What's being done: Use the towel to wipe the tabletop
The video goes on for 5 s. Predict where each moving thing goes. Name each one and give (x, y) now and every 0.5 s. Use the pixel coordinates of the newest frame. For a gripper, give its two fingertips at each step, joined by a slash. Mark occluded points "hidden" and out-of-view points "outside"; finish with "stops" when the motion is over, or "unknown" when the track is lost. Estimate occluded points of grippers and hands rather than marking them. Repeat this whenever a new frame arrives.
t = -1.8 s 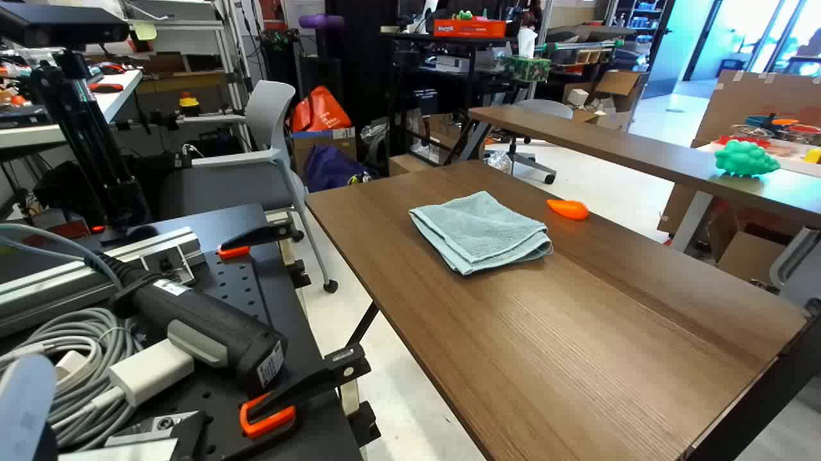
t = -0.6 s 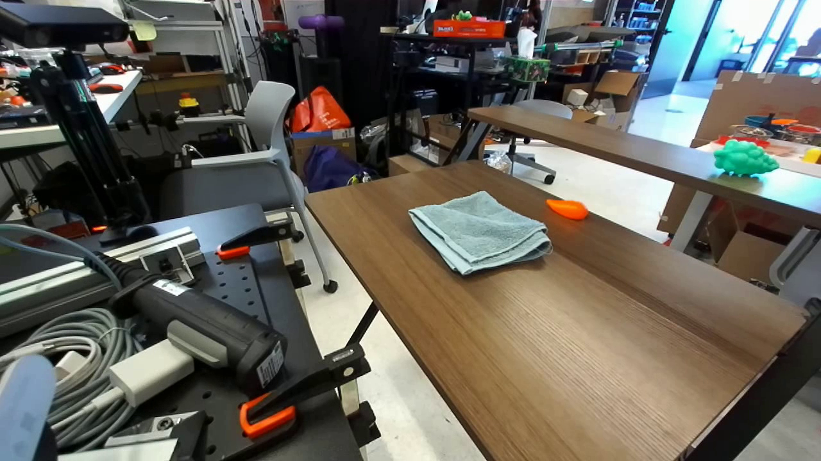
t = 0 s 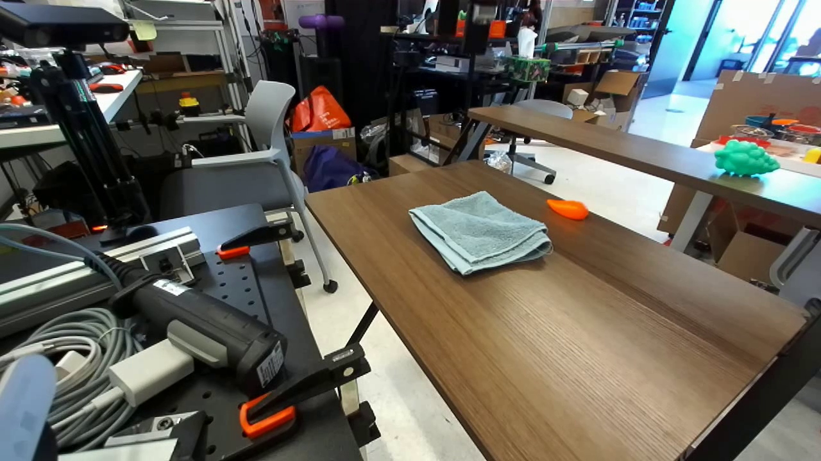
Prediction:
light blue folded towel: (480, 232) (480, 232) (480, 232) (480, 232) (481, 233) (492, 241) (512, 254) (472, 228) (458, 207) (479, 208) (469, 202)
gripper: (474, 57)/(448, 40) (488, 160)/(472, 133) (488, 170)/(473, 143) (481, 213)/(470, 186) (477, 244)/(466, 217) (481, 245)/(471, 217) (508, 273)/(501, 240) (463, 250)/(454, 223) (441, 222)/(429, 201) (485, 231)/(474, 206) (465, 216)/(453, 193)

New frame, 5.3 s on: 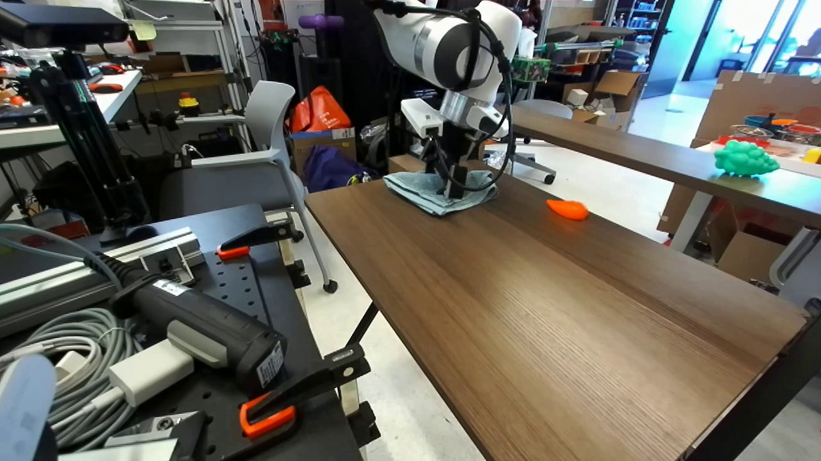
light blue folded towel: (441, 190) (409, 220) (407, 228) (407, 228) (405, 226) (403, 224) (448, 253) (476, 275) (461, 280) (472, 291) (527, 312)
gripper: (439, 208)/(426, 188) (413, 228)/(391, 206) (415, 267)/(393, 238) (427, 242)/(404, 212) (441, 208)/(419, 180) (433, 246)/(415, 222) (460, 258)/(445, 230) (517, 315)/(506, 275) (502, 311)/(490, 274) (500, 318)/(485, 283) (565, 362)/(556, 316)

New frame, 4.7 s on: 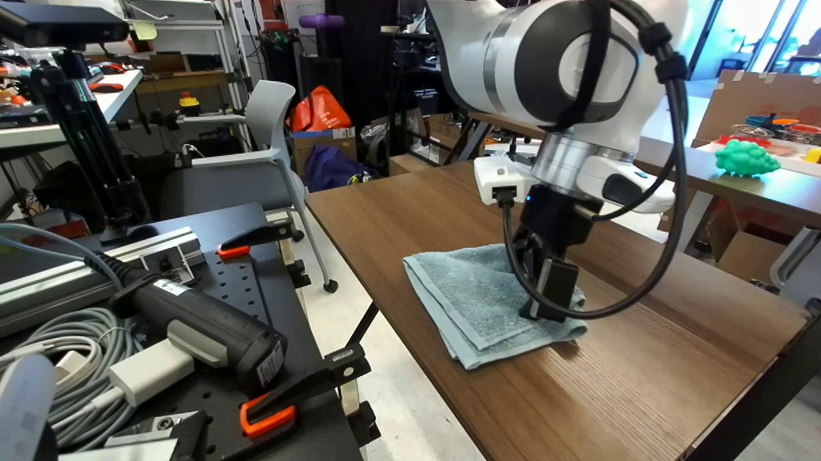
light blue folded towel: (493, 301) (544, 318) (578, 317) (599, 312) (597, 298) (589, 282) (581, 267) (585, 263) (640, 310) (613, 352) (528, 361)
gripper: (522, 332)/(508, 294) (569, 363)/(561, 317) (598, 366)/(598, 320) (615, 363)/(615, 317) (627, 354)/(631, 309) (693, 383)/(711, 335) (637, 325)/(645, 283) (593, 297)/(594, 258) (672, 368)/(677, 316) (641, 396)/(628, 335) (568, 400)/(539, 339)

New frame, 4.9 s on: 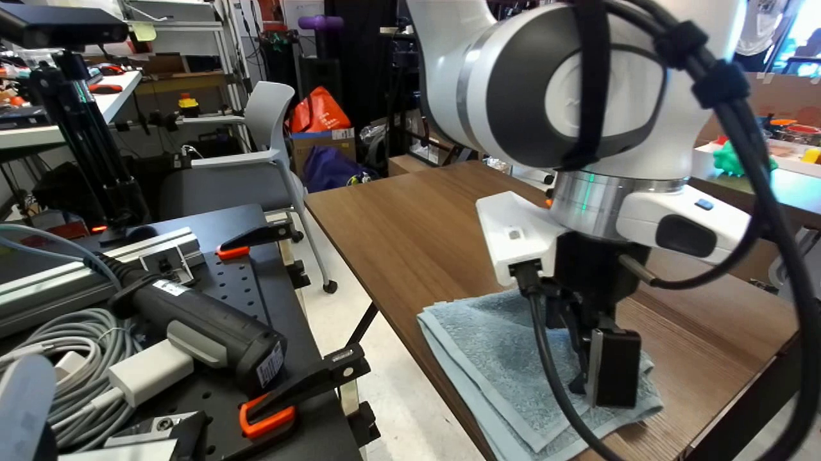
light blue folded towel: (536, 371) (477, 297) (467, 258) (585, 308) (577, 304) (500, 265) (453, 245) (449, 241) (423, 221) (423, 203) (443, 197)
gripper: (580, 408)/(551, 344) (518, 326)/(495, 285) (490, 280)/(475, 247) (608, 342)/(600, 288) (623, 358)/(620, 302) (525, 295)/(512, 256) (475, 269)/(458, 240) (485, 268)/(469, 239) (456, 244)/(440, 220) (434, 220)/(419, 199) (484, 213)/(472, 188)

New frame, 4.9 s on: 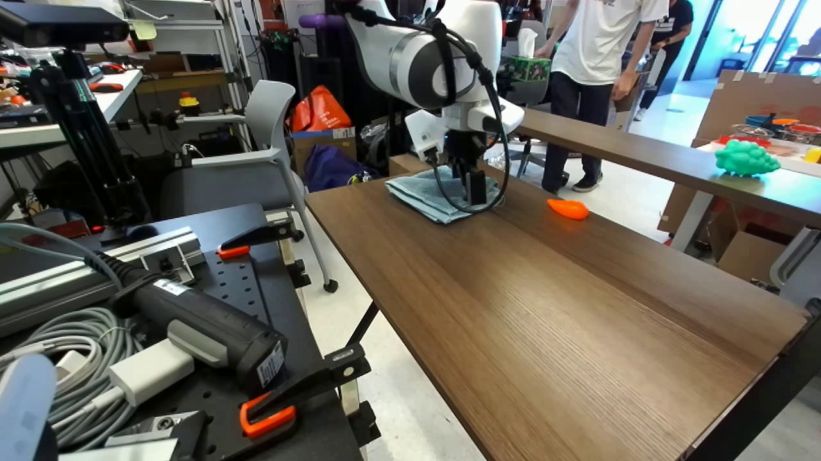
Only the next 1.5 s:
light blue folded towel: (443, 193) (445, 208) (448, 224) (450, 236)
gripper: (469, 212)/(457, 189) (498, 223)/(486, 196) (481, 237)/(457, 208) (492, 253)/(466, 213)

